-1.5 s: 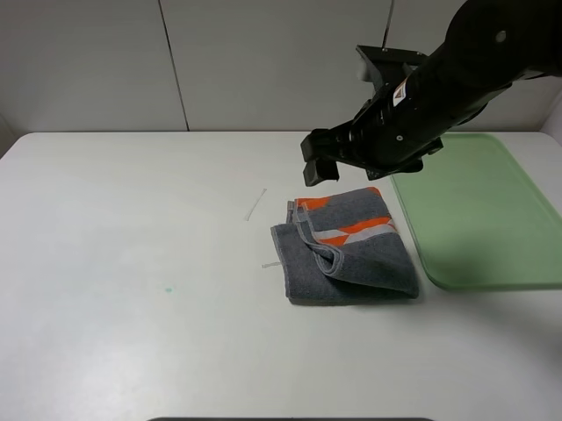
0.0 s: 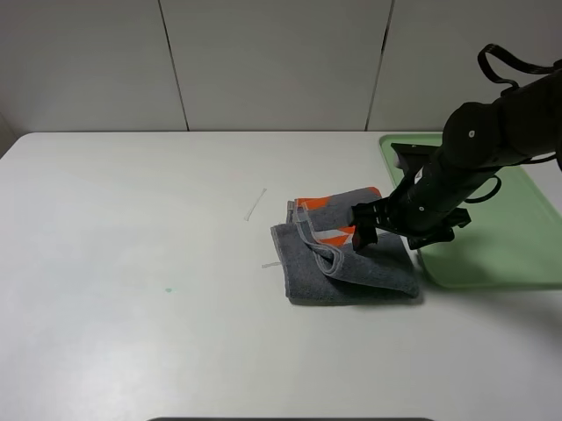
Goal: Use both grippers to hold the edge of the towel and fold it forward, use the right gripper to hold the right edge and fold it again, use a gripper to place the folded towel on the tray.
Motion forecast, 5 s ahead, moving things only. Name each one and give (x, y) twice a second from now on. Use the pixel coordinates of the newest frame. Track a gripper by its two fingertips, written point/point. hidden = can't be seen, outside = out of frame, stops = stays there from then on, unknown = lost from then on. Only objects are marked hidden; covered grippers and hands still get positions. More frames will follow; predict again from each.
folded gray towel with orange and white stripes: (346, 249) (342, 249) (335, 250) (339, 247) (345, 244) (392, 222) (452, 191) (488, 190) (495, 205) (496, 209) (496, 213)
black robot gripper: (357, 248)/(374, 243) (349, 255)/(363, 253) (354, 262)/(361, 263) (361, 257)/(367, 259) (369, 249)/(375, 252) (413, 223)/(419, 225) (469, 189)/(475, 191) (502, 191)/(508, 193) (505, 208)/(514, 210) (503, 202)/(517, 204) (503, 183)/(524, 179)

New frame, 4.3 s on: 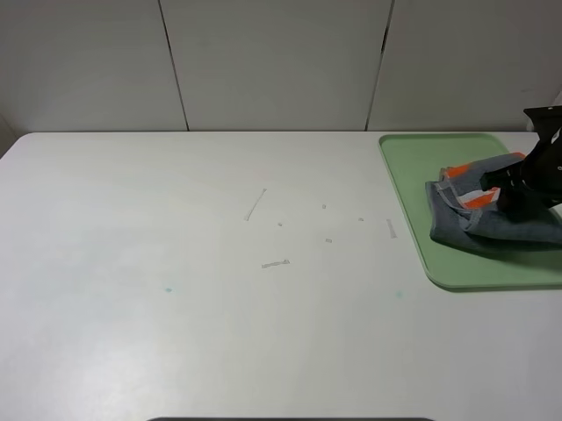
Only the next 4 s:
black robot gripper: (502, 210)/(515, 213) (503, 190)/(522, 188) (504, 170)/(529, 163) (497, 159)/(527, 149) (506, 218)/(528, 220) (547, 281)/(560, 288) outside outside outside

